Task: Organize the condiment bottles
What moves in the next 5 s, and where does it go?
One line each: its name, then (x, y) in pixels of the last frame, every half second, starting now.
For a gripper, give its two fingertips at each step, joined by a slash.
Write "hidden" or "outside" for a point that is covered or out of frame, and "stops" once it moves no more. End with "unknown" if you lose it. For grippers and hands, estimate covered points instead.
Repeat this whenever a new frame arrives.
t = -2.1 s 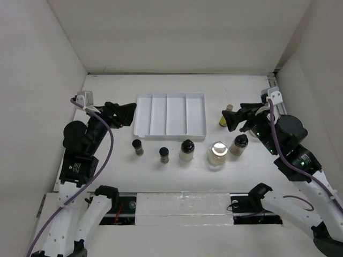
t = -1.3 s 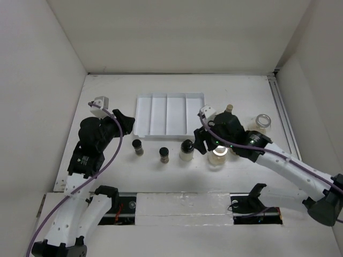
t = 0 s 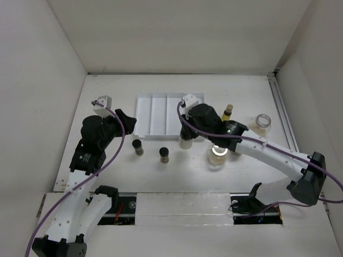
black-capped bottle of white powder: (186, 138) (189, 111) (197, 104) (196, 101) stops
black-capped bottle of brown spice: (239, 145) (239, 145) (239, 145) (239, 145) (239, 145) (239, 145) (239, 145) (232, 139) (215, 121) (198, 120) (197, 118)
robot's right gripper: (183, 126)/(187, 123) (195, 85)/(200, 84) (195, 94)/(199, 93) (193, 90)/(198, 89) (218, 85)/(226, 85) (240, 127)/(251, 130) (239, 134)/(246, 136) (243, 132)/(248, 133) (219, 109)/(224, 109) (197, 110)/(202, 109) (191, 107)/(203, 105)

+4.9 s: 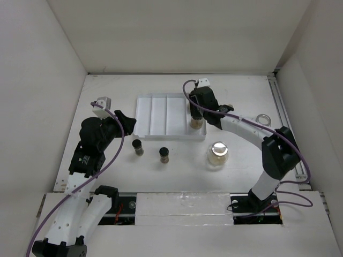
round glass jar with silver lid: (218, 154) (218, 154) (218, 154) (218, 154) (215, 151) (185, 119) (179, 104) (177, 101) stops
robot's right gripper: (193, 108)/(202, 106) (208, 115)/(226, 114) (210, 148)/(229, 146) (210, 148)/(227, 146) (211, 148)/(225, 146) (181, 112)/(195, 107) (169, 95)/(182, 91) (171, 96)/(183, 92) (170, 94)/(183, 91) (171, 83)/(182, 80) (263, 95)/(279, 104)

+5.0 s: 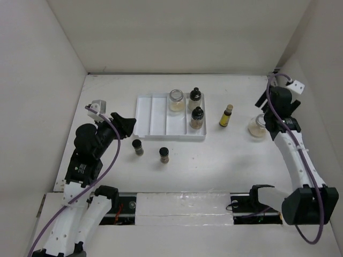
round glass jar with silver lid: (260, 126) (259, 126) (257, 125) (257, 125) (256, 124) (257, 125) (234, 103) (174, 118) stops
robot's left gripper: (126, 119)/(135, 118) (128, 119)/(137, 119) (129, 119)/(138, 119) (129, 120)/(138, 120) (130, 120)/(138, 120) (130, 120)/(138, 120) (129, 119)/(137, 119) (126, 119)/(135, 119) (121, 121)/(131, 119) (122, 125)/(134, 122) (121, 125)/(133, 122)
robot's right gripper: (264, 100)/(280, 109) (257, 113)/(274, 122) (250, 116)/(265, 124) (255, 111)/(271, 119) (252, 116)/(267, 124) (254, 117)/(266, 123) (228, 91)/(243, 93) (167, 113)/(179, 108) (171, 113)/(183, 109) (168, 113)/(182, 109) (170, 104)/(182, 100)

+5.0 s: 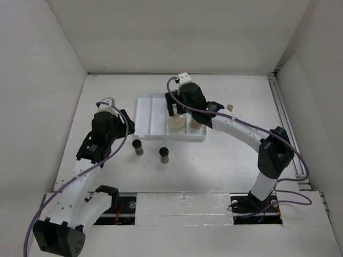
small shaker of dark spice: (138, 147) (138, 147) (138, 147) (138, 147) (138, 133) (146, 93) (145, 100) (143, 103) stops
robot's left gripper: (121, 126)/(133, 123) (119, 122)/(129, 119) (109, 118)/(119, 114) (105, 117)/(115, 113) (105, 117)/(115, 113) (105, 117)/(116, 112) (107, 117)/(117, 112) (107, 117)/(117, 112) (114, 116)/(128, 113) (134, 116)/(148, 115) (160, 133)/(179, 136)
robot's right gripper: (168, 107)/(184, 101) (156, 132)/(164, 126) (136, 147)/(146, 136) (132, 147)/(139, 139) (132, 131)/(138, 126) (142, 89)/(149, 86) (141, 97)/(148, 94) (140, 101)/(146, 98) (136, 96)/(150, 89) (194, 63)/(212, 60) (204, 93)/(222, 89)

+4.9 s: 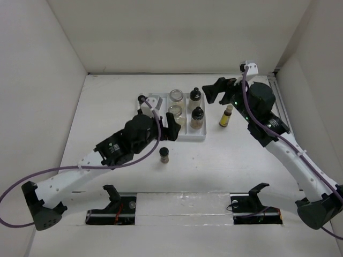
small shaker of brown spice: (164, 155) hidden hidden hidden hidden hidden hidden hidden hidden (142, 119) (142, 119)
robot's left gripper: (162, 121)/(180, 125) (155, 148)/(174, 149) (159, 149)/(174, 150) (160, 148)/(171, 148) (161, 146)/(169, 145) (154, 109)/(163, 107) (139, 105)/(147, 102) (138, 109)/(145, 106) (135, 116)/(148, 110) (133, 102)/(149, 94) (182, 107)/(199, 108)
robot's right gripper: (203, 86)/(221, 83) (208, 104)/(225, 100) (208, 107)/(224, 103) (207, 107)/(224, 103) (207, 107)/(224, 104) (205, 109)/(221, 105) (203, 114)/(219, 109) (203, 115)/(220, 111) (204, 115)/(221, 111) (219, 111)/(231, 111) (234, 104)/(249, 109)

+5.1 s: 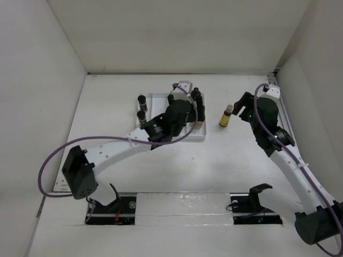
yellow-labelled sauce bottle: (226, 116) (226, 116) (226, 116) (226, 116) (225, 117) (183, 86) (161, 99) hidden (161, 105) hidden hidden
robot's left gripper: (188, 104)/(205, 106) (223, 101)/(238, 106) (226, 104)/(238, 107) (228, 109)/(234, 111) (226, 109)/(231, 111) (192, 68)/(200, 69) (152, 87)/(158, 86) (154, 95)/(160, 94) (158, 93)/(164, 93) (157, 90)/(162, 89) (155, 89)/(163, 87)
robot's right gripper: (236, 103)/(251, 108) (258, 81)/(272, 86) (252, 87)/(266, 91) (248, 90)/(262, 92) (247, 91)/(261, 93) (251, 88)/(265, 88) (234, 96)/(247, 95) (227, 101)/(239, 100) (224, 101)/(237, 101) stops

